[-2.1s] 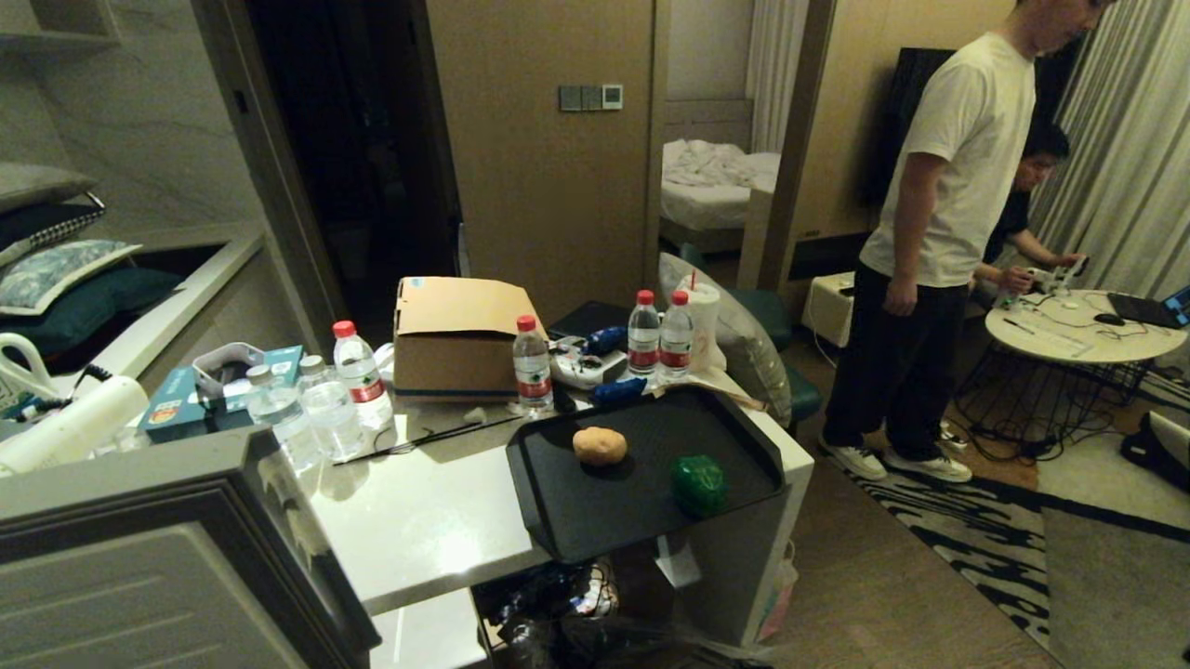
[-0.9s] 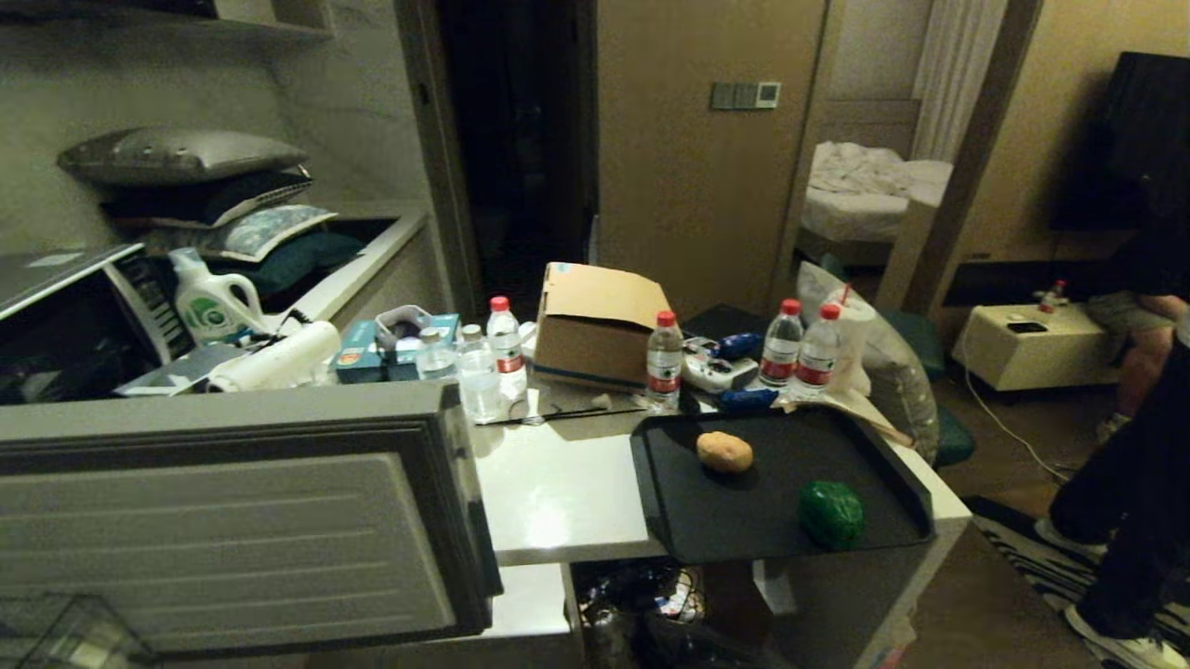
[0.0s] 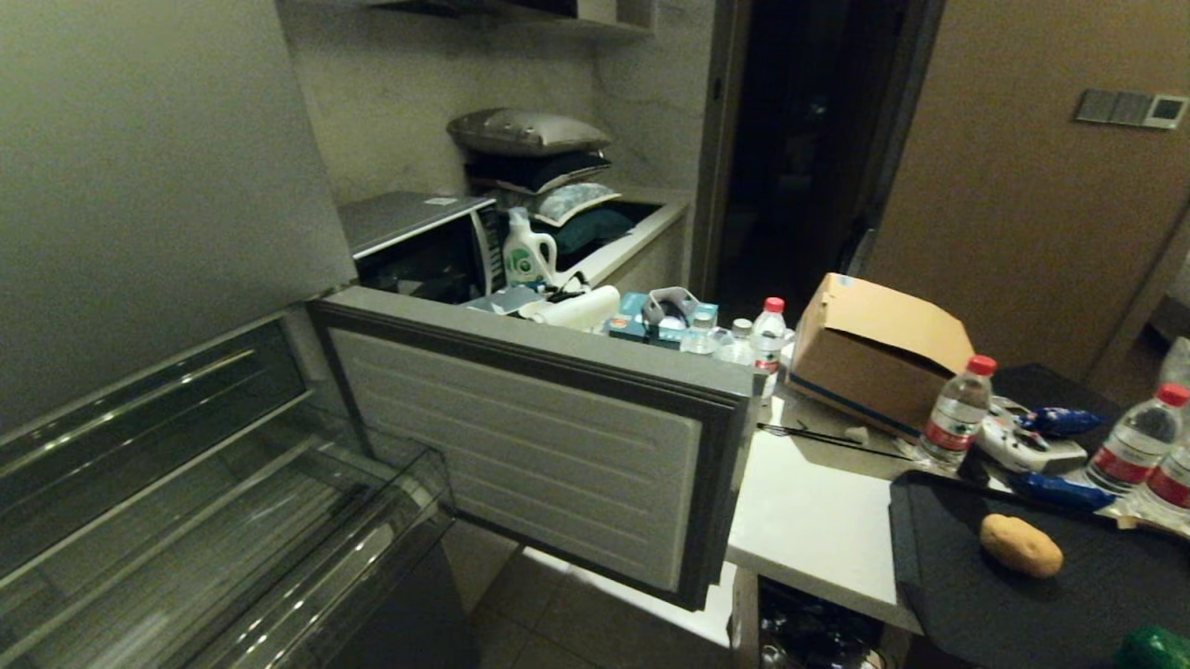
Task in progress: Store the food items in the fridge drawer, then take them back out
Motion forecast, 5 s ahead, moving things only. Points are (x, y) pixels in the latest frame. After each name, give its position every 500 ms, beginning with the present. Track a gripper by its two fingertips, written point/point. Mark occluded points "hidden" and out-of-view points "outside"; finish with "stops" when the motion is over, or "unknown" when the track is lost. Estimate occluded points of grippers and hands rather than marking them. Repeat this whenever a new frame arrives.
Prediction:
clear plastic fridge drawer: (251, 567) (390, 536) (541, 509) (691, 501) (745, 501) (775, 502) (781, 502) (781, 502) (774, 484) (766, 461) (758, 438)
gray fridge door: (528, 442) (705, 445) (883, 470) (1012, 487) (1054, 493) (1078, 496) stops
robot's right gripper: outside outside outside outside outside outside (1007, 590)/(1009, 589) (917, 590)/(919, 590) (869, 547)/(870, 547) (824, 489)/(825, 489) (804, 435)/(805, 435)

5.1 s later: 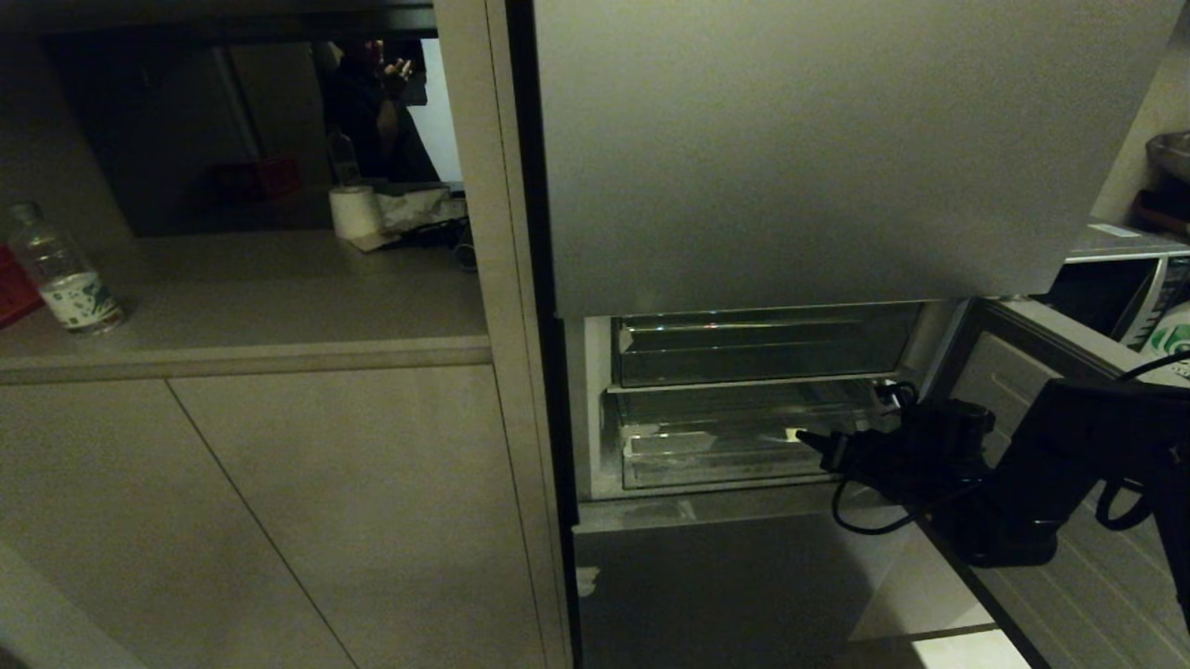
clear plastic fridge drawer: (757, 435) (751, 427) (749, 423) (738, 394) (731, 370) stops
gray fridge door: (1082, 496) (1082, 496) (1079, 493) (1058, 472) (1043, 452) stops
robot's right gripper: (803, 434)/(804, 434) (797, 441)/(798, 441) (852, 426)/(853, 427) (924, 429)/(925, 429) (943, 433)/(945, 433) (1042, 393)/(1044, 393) outside outside outside outside outside

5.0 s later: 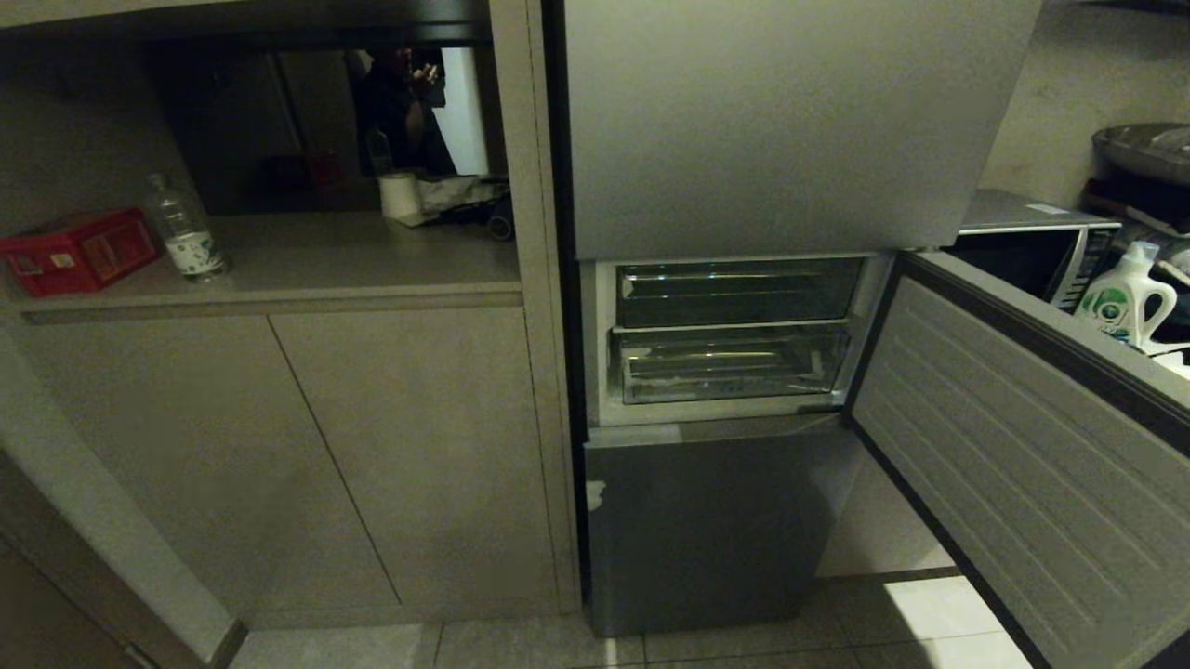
gray fridge door: (1034, 453) (1020, 466) (993, 475) (931, 477) (843, 459) (791, 416) (770, 384) (760, 367) (755, 355) stops
robot's right gripper: outside outside outside (1069, 548)/(1070, 549) (882, 487)/(882, 488) (719, 388)/(719, 388) (653, 347)/(655, 347) (641, 325)/(643, 325) (655, 316)/(656, 316) (680, 308)/(681, 309) (690, 344)/(691, 344)

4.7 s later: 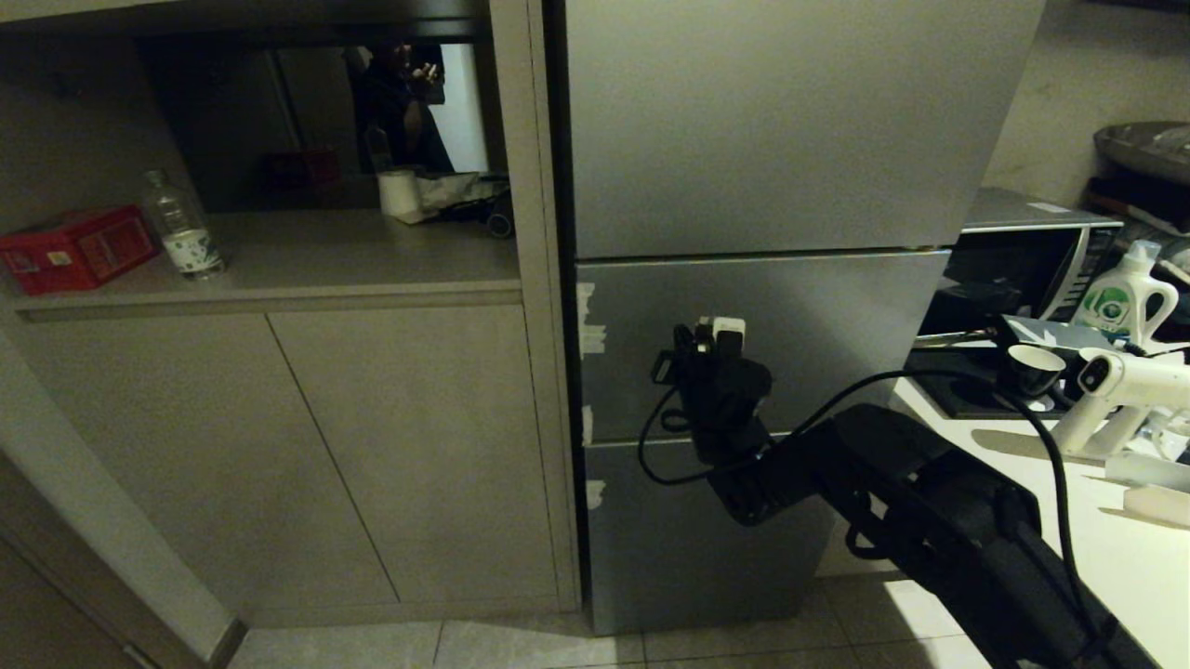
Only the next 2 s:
robot's right gripper: (681, 323)/(683, 323) (746, 356)/(748, 356) (1131, 553)/(1134, 553) outside outside

